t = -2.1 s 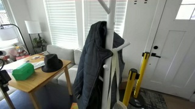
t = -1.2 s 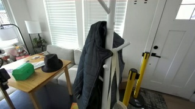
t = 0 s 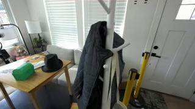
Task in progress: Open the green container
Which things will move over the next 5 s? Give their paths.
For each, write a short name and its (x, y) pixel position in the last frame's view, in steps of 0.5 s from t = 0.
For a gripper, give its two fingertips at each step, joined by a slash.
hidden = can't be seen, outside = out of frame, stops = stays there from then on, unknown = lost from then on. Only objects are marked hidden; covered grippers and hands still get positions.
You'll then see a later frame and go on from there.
green plastic container: (23, 71) (23, 71) (23, 71) (23, 71) (23, 71) (23, 72) (25, 73) (25, 74) (25, 74) stops
gripper: (8, 63)/outside (19, 65)/(9, 65) (25, 67)/(15, 67) (25, 69)/(15, 70) (24, 70)/(16, 71) (23, 69)/(16, 71) (22, 68)/(17, 71) (19, 69)/(16, 74) (19, 69)/(16, 73) (20, 69)/(17, 74) (18, 68)/(18, 73)

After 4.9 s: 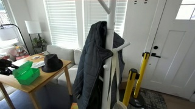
gripper: (18, 68)/(18, 73) (17, 66)/(19, 72) (17, 66)/(20, 73) (18, 66)/(21, 73) (17, 66)/(21, 73) (15, 66)/(20, 74) (15, 66)/(19, 75) (14, 67)/(16, 77) (14, 69)/(13, 79) (13, 70)/(9, 80) (8, 69)/outside

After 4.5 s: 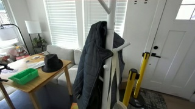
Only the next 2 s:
gripper: (13, 70)/(8, 80) (7, 68)/outside (0, 65)/outside (2, 64)/outside (6, 66)/outside

